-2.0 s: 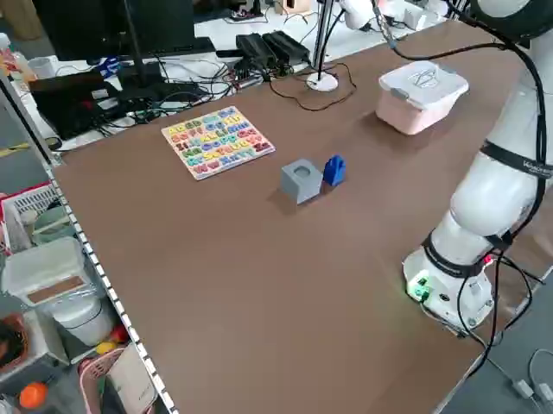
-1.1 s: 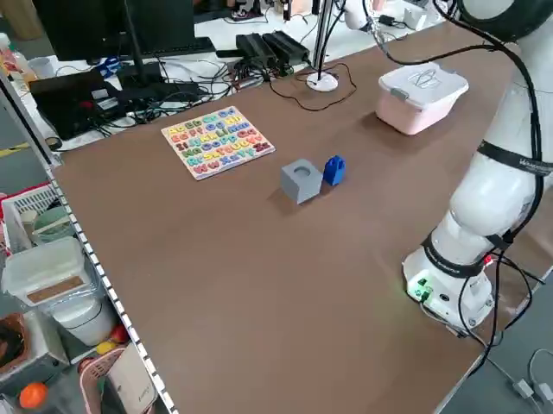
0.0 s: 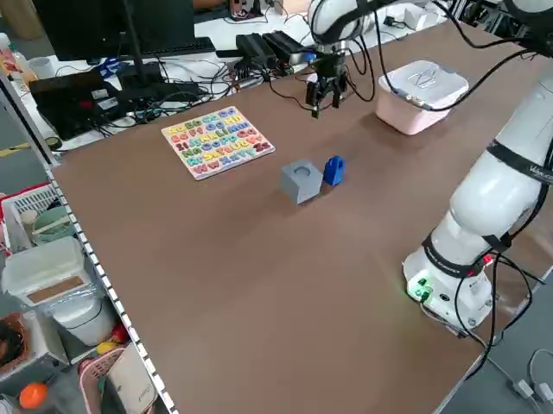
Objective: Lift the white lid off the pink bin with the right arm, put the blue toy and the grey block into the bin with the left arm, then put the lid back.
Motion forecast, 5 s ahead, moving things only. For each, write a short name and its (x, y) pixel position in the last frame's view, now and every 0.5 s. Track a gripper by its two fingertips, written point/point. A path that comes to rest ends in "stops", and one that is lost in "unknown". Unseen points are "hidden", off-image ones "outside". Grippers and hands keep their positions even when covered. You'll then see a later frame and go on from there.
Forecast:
white lid: (423, 83) (423, 83) (423, 83) (423, 83) (423, 83) (424, 83) (426, 83) (434, 68) (443, 54) (449, 42) hidden
blue toy: (334, 171) (334, 171) (334, 171) (333, 166) (331, 155) (319, 122) (302, 72) (331, 63) (360, 53) (384, 48) (391, 66)
left gripper: (314, 117)/(336, 107) (319, 134)/(340, 126) (324, 151)/(343, 144) (327, 158)/(344, 152) (327, 150)/(339, 144) (316, 117)/(326, 111) (298, 66)/(308, 60) (329, 56)/(338, 51) (360, 45)/(368, 41) (387, 40)/(393, 36) (396, 57)/(401, 52)
right gripper: outside outside outside (419, 58)/(443, 66) (418, 71)/(441, 78) (421, 76)/(437, 81) (427, 75)/(432, 78) (435, 60)/(441, 63) (444, 45)/(449, 48) (451, 34)/(456, 36) outside

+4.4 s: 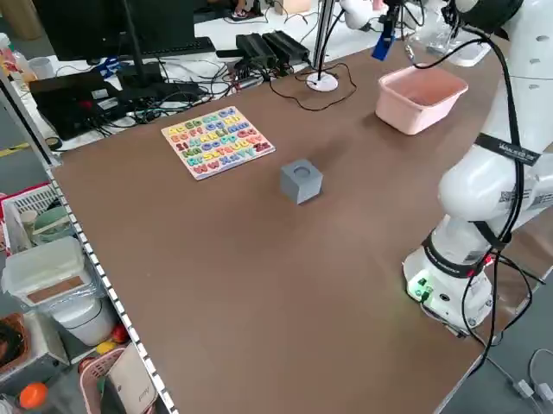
white lid: (449, 42) hidden hidden hidden hidden hidden (478, 14) stops
blue toy: (383, 45) (390, 62) (397, 80) (404, 97) hidden hidden hidden hidden hidden hidden hidden
left gripper: (385, 37)/(391, 33) (394, 54)/(399, 49) (403, 70)/(408, 65) (411, 87)/(416, 81) (360, 71)/(367, 64) (327, 87)/(338, 79) (307, 125)/(323, 115) (300, 150)/(317, 139) (302, 166)/(316, 156) (305, 173)/(316, 164) (308, 173)/(316, 166)

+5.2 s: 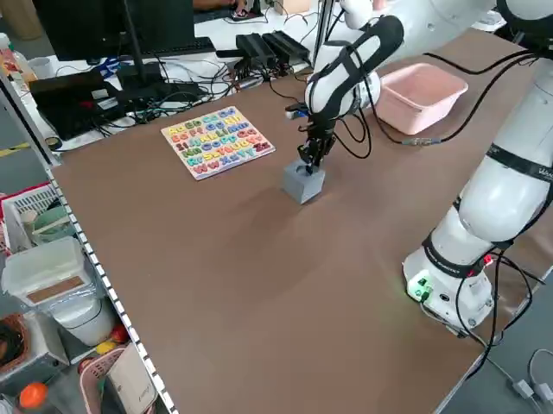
white lid: (480, 15) hidden hidden hidden hidden hidden hidden hidden hidden (438, 59) (435, 63)
grey block with round hole: (304, 181) (333, 130) (362, 79) (385, 54) (401, 67) (416, 80) (419, 89) (421, 97) stops
left gripper: (309, 173)/(315, 167) (338, 121)/(344, 116) (367, 69)/(373, 64) (391, 43)/(396, 38) (406, 56)/(411, 50) (422, 69)/(426, 63) (381, 46)/(388, 38) (340, 23)/(349, 14) outside outside outside

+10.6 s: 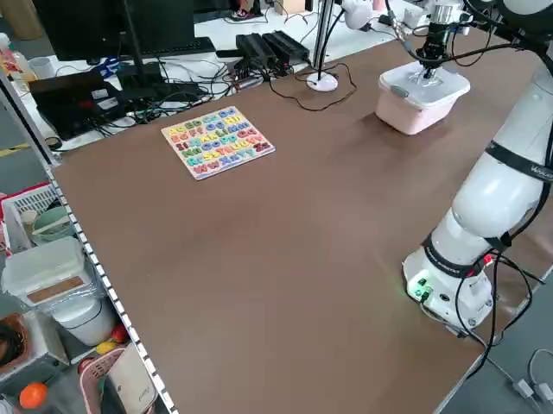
right gripper: (425, 77)/(430, 78) (424, 76)/(430, 78) (422, 75)/(431, 78) (416, 69)/(437, 75) (421, 52)/(446, 57) outside outside outside outside outside outside

